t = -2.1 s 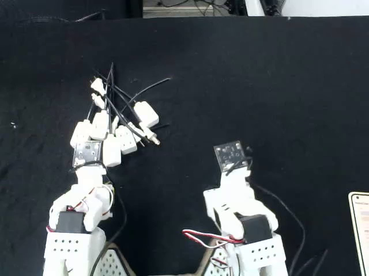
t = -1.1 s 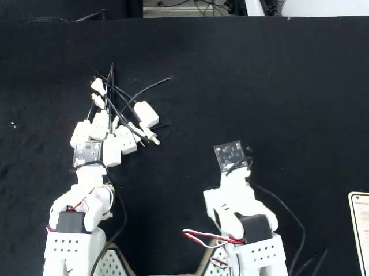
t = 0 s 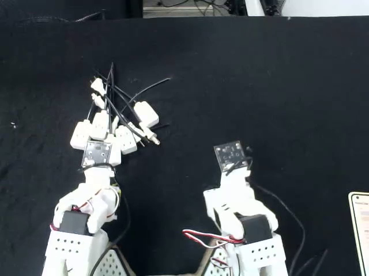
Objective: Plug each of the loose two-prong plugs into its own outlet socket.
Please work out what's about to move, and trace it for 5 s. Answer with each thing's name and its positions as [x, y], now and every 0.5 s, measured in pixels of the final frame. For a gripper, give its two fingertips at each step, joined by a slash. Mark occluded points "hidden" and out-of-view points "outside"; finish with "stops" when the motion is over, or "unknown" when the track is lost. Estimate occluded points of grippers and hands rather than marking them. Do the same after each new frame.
white outlet socket: [146, 114] [146, 114] [146, 114] [146, 114] [146, 114] [146, 114] [146, 114] [146, 114] [146, 114] [143, 119] [138, 127]
white outlet socket: [126, 140] [126, 140] [126, 140] [126, 140] [125, 140] [123, 139] [76, 146] [55, 163] hidden hidden hidden
white outlet socket: [112, 151] [112, 151] [112, 151] [112, 151] [109, 150] [92, 148] hidden [25, 160] stops
white outlet socket: [100, 125] [100, 125] [100, 125] [100, 125] [100, 125] hidden hidden [35, 132] stops
white outlet socket: [81, 135] [81, 135] [81, 135] [81, 135] hidden [70, 132] hidden hidden [24, 120] stops
white two-prong plug: [98, 86] [98, 86] [98, 86] [98, 86] [98, 86] hidden [85, 86] [65, 93] hidden hidden hidden
white two-prong plug: [98, 101] [98, 101] [98, 101] [98, 101] hidden hidden hidden [58, 104] hidden hidden hidden
white two-prong plug: [149, 133] [149, 133] [149, 133] [149, 133] [149, 133] [149, 133] [108, 150] [77, 166] hidden hidden hidden
white two-prong plug: [136, 133] [136, 133] [136, 133] [136, 133] [136, 133] [136, 133] [95, 144] hidden hidden hidden hidden
left gripper: [96, 187]/[104, 189] [53, 160]/[62, 160] [21, 132]/[36, 128] [31, 114]/[59, 108] [94, 122]/[120, 114] [100, 122]/[128, 111] [69, 122]/[88, 114] [37, 125]/[52, 116] [63, 105]/[87, 97] [84, 103]/[110, 96] [102, 112]/[125, 108]
right gripper: [222, 187]/[229, 186] [214, 153]/[220, 152] [225, 128]/[238, 123] [241, 115]/[263, 106] [210, 134]/[230, 130] [210, 145]/[229, 141] stops

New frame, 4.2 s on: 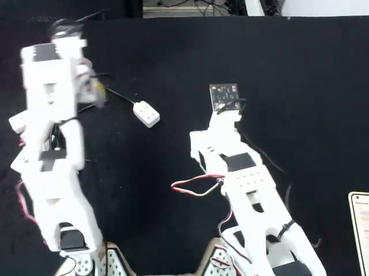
white outlet socket: [146, 114] [141, 122] [136, 130] [131, 139] hidden [130, 177] [131, 178] [151, 170] [155, 168] stops
left gripper: [74, 98]/[101, 89] [91, 107]/[116, 101] [109, 116]/[130, 112] [127, 125]/[145, 124] [105, 141]/[126, 140] [119, 162]/[144, 159] [93, 167]/[115, 166] [121, 169]/[143, 171] [108, 156]/[134, 155] [85, 145]/[113, 141] [58, 143]/[85, 139]
right gripper: [210, 147]/[229, 143] [211, 146]/[231, 143] [212, 146]/[232, 143] [213, 146]/[233, 143] [213, 146]/[233, 143] [213, 146]/[233, 143] [213, 146]/[233, 143] [215, 146]/[235, 143] [219, 145]/[239, 143] stops

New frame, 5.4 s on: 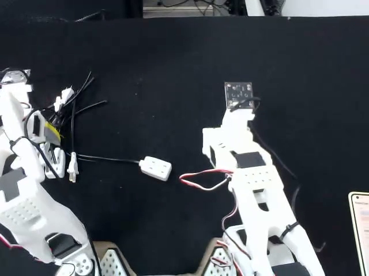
white two-prong plug: [73, 167] [73, 167] [74, 167] [72, 168] [69, 170] hidden hidden [97, 149] [97, 149] [95, 150] [83, 158]
left gripper: [37, 142]/[62, 137] [39, 140]/[59, 137] [41, 139]/[56, 137] [41, 134]/[51, 132] [46, 127]/[52, 124] [75, 112]/[81, 110] [112, 116]/[126, 112] [98, 117]/[118, 110] [104, 120]/[120, 114] [112, 117]/[119, 115] [139, 116]/[147, 115]
right gripper: [221, 144]/[241, 143] [221, 144]/[241, 143] [221, 144]/[241, 143] [221, 144]/[241, 143] [221, 144]/[241, 143] [221, 144]/[241, 143] [221, 144]/[241, 143] [221, 144]/[241, 143] [221, 144]/[241, 143] [230, 143]/[249, 144] [243, 142]/[262, 147]

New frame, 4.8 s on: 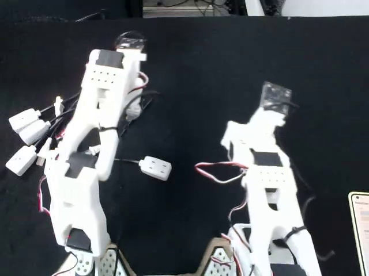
white outlet socket: [54, 163] [54, 163] [54, 163] [54, 163] [44, 163] [27, 163] [10, 163] [8, 168] [10, 174] stops
white outlet socket: [34, 132] [34, 132] [34, 132] [34, 132] hidden hidden hidden hidden [10, 137] stops
white two-prong plug: hidden [176, 120] [177, 125] [178, 131] [178, 133] [178, 133] [178, 133] [178, 133] [178, 133] hidden hidden
white two-prong plug: [59, 106] [59, 106] hidden hidden hidden hidden [42, 116] hidden hidden hidden hidden
white two-prong plug: [92, 151] [70, 168] hidden hidden hidden hidden hidden hidden hidden hidden hidden
left gripper: [123, 112]/[130, 111] [164, 121]/[172, 121] [134, 131]/[148, 131] [104, 142]/[123, 140] [77, 145]/[98, 142] [53, 143]/[73, 139] [29, 141]/[49, 136] [38, 149]/[61, 143] [56, 158]/[83, 153] [62, 163]/[89, 155] [64, 165]/[90, 156]
right gripper: [242, 142]/[261, 147] [245, 142]/[264, 148] [245, 142]/[264, 148] [245, 142]/[264, 148] [245, 142]/[263, 148] [245, 142]/[263, 148] [245, 143]/[263, 148] [226, 146]/[242, 144] [202, 150]/[216, 139] [190, 151]/[199, 138] [180, 151]/[184, 137]

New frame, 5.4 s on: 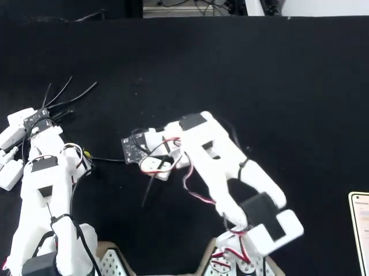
white two-prong plug: hidden hidden [189, 145] [187, 144] [192, 143] hidden hidden hidden [207, 167] [210, 166] [219, 167]
right gripper: [172, 151]/[172, 137] [184, 145]/[187, 132] [191, 142]/[198, 131] [191, 146]/[198, 137] [195, 145]/[200, 138] [209, 145]/[216, 140] [214, 150]/[221, 144] [213, 153]/[219, 145] [212, 156]/[217, 147] [210, 154]/[216, 147] [216, 152]/[223, 147]

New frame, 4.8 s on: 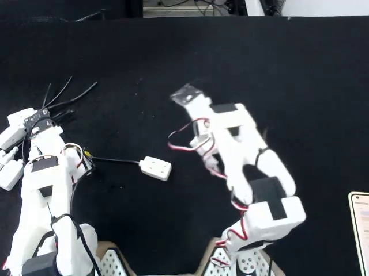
white two-prong plug: [212, 165] [229, 169] [224, 169] [219, 169] [209, 163] [204, 161] [196, 161] [181, 155] [178, 153] [178, 153] [195, 158]
right gripper: [208, 153]/[215, 147] [228, 150]/[235, 148] [224, 153]/[231, 149] [220, 156]/[226, 150] [208, 154]/[215, 147] [209, 152]/[217, 144] [202, 154]/[209, 146] [199, 145]/[209, 136] [186, 142]/[198, 137] [179, 141]/[188, 138] [195, 140]/[204, 137]

